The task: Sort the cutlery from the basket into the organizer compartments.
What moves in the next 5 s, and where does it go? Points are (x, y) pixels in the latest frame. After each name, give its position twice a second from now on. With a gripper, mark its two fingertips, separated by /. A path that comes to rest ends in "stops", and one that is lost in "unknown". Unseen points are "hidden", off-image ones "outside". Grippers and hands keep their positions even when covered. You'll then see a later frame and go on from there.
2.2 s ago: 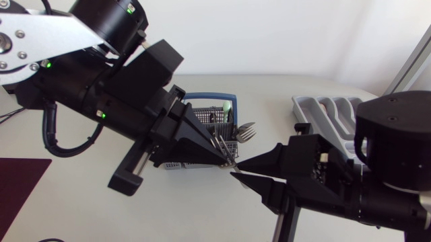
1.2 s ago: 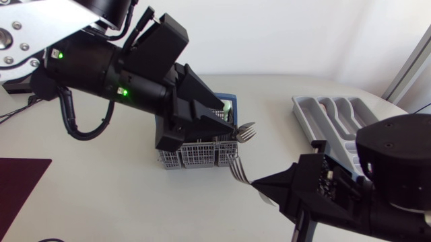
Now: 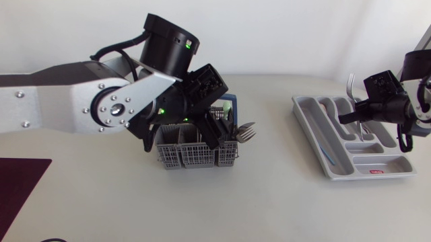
silver fork: (355, 108) (355, 112) (356, 116) (358, 119) (359, 121) (359, 121) hidden hidden hidden hidden hidden
robot's left gripper: (211, 101)/(228, 129) (211, 99)/(227, 128) (217, 101)/(232, 131) (217, 101)/(232, 132) (217, 101)/(231, 132) (220, 98)/(234, 130) (231, 116)/(238, 145) (226, 108)/(233, 134) (230, 114)/(235, 136) (238, 117)/(241, 136) (243, 123)/(245, 135)
robot's right gripper: (355, 110)/(355, 110) (356, 109)/(356, 109) (351, 114)/(351, 114) (347, 120)/(349, 120) (346, 118)/(363, 114) (336, 113)/(360, 108) (322, 127)/(346, 118) (313, 134)/(336, 124) (312, 134)/(335, 124) (311, 136)/(334, 126) (310, 137)/(333, 127)

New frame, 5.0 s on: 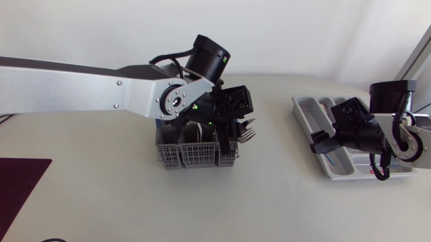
silver table knife: (234, 132) (231, 127) (227, 123) (223, 104) (222, 76) (230, 79) (241, 90) (251, 101) (253, 116) (254, 119) (266, 123)
robot's left gripper: (243, 123)/(245, 135) (240, 133)/(241, 137) (239, 133)/(239, 133) (234, 116)/(234, 116) (229, 83)/(229, 83) (229, 58)/(229, 58) (252, 95)/(252, 95) (261, 115)/(261, 115) (262, 128)/(262, 128) (263, 128)/(263, 128) (260, 93)/(260, 95)
robot's right gripper: (310, 137)/(333, 127) (306, 140)/(328, 130) (303, 141)/(325, 131) (301, 142)/(323, 131) (300, 138)/(324, 124) (278, 130)/(304, 107) (254, 153)/(273, 122) (242, 177)/(256, 141) (240, 175)/(247, 156) (239, 172)/(240, 169) (246, 182)/(247, 180)

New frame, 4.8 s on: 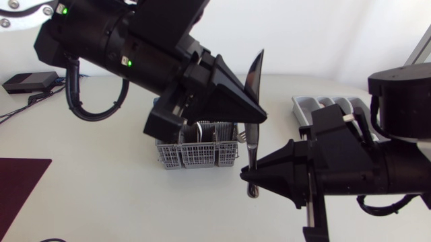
silver table knife: (253, 123) (286, 122) (332, 112) (358, 106) (365, 109) (372, 112) (375, 116) (376, 122) (376, 127) stops
robot's left gripper: (263, 127)/(263, 129) (235, 36)/(236, 37) (215, 49)/(237, 74) (217, 82)/(234, 112) (219, 96)/(234, 129) (217, 104)/(231, 139) (214, 104)/(228, 139) (212, 110)/(225, 147) (211, 121)/(222, 157) (215, 122)/(226, 158) (214, 126)/(225, 162)
robot's right gripper: (240, 176)/(240, 174) (268, 173)/(269, 171) (320, 148)/(321, 147) (365, 125)/(366, 125) (380, 122)/(381, 122) (375, 135)/(376, 135) (368, 133)/(376, 133) (359, 117)/(380, 114) (306, 126)/(324, 116) (271, 141)/(286, 128) (246, 147)/(259, 136)

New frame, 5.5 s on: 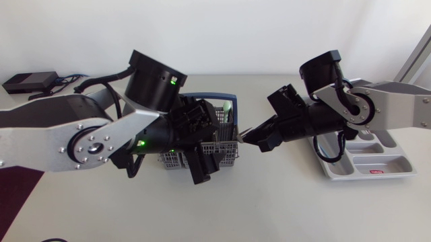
large silver fork: (236, 140) (234, 138) (238, 129) (249, 117) (251, 128) (248, 147) (244, 166) (244, 163) (246, 145) (247, 139) (248, 143)
robot's left gripper: (212, 126)/(224, 162) (211, 130)/(222, 165) (210, 131)/(221, 166) (213, 125)/(224, 161) (227, 124)/(238, 164) (236, 152)/(240, 182) (236, 177)/(236, 191) (235, 186)/(235, 189) (238, 161)/(238, 162) (241, 152)/(241, 152) (242, 162)/(242, 162)
robot's right gripper: (243, 141)/(246, 138) (239, 136)/(240, 136) (241, 124)/(241, 124) (262, 103)/(262, 103) (266, 122)/(266, 122) (258, 158)/(258, 158) (255, 174)/(255, 174) (254, 177)/(254, 177) (263, 147)/(268, 129) (268, 145)/(276, 120) (265, 143)/(274, 118)

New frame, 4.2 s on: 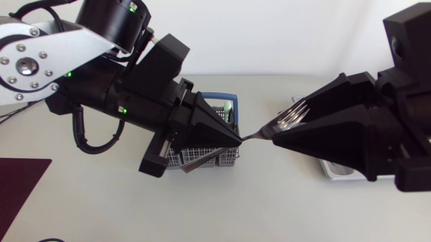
large silver fork: (247, 137) (248, 141) (248, 145) (245, 144) (238, 113) (239, 80) (249, 72) (248, 67) (247, 63) (250, 63) (251, 62)
robot's left gripper: (238, 148)/(238, 148) (242, 156)/(242, 156) (242, 162)/(242, 162) (239, 159)/(239, 159) (222, 137)/(222, 137) (239, 92)/(239, 92) (249, 87)/(249, 87) (247, 80)/(247, 80) (246, 77)/(246, 77) (248, 78)/(248, 78) (251, 77)/(251, 77)
robot's right gripper: (268, 145)/(276, 121) (268, 145)/(276, 120) (266, 141)/(275, 117) (272, 134)/(283, 111) (292, 145)/(298, 115) (247, 143)/(262, 115) (215, 121)/(233, 102) (219, 105)/(224, 100) (222, 103)/(226, 100) (219, 103)/(230, 93) (213, 97)/(217, 93)

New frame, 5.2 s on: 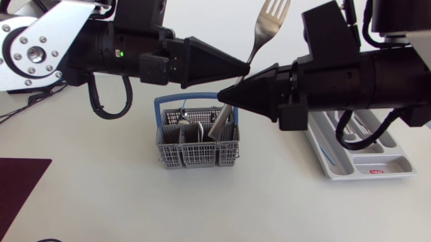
large silver fork: (252, 61) (249, 75) (318, 67) (354, 85) (359, 105) (358, 113) (358, 120) (359, 122) hidden hidden hidden
robot's left gripper: (251, 78)/(251, 78) (223, 66)/(234, 73) (184, 74)/(208, 96) (171, 90)/(192, 116) (184, 95)/(205, 127) (184, 97)/(204, 129) (183, 97)/(202, 130) (180, 101)/(195, 134) (174, 109)/(187, 142) (177, 106)/(187, 139) (193, 119)/(191, 142)
robot's right gripper: (214, 98)/(216, 97) (231, 109)/(231, 109) (306, 93)/(306, 93) (355, 105)/(355, 105) (360, 114)/(360, 114) (354, 123)/(354, 123) (348, 125)/(357, 123) (343, 111)/(365, 106) (290, 112)/(315, 99) (260, 123)/(283, 107) (256, 139)/(278, 121)

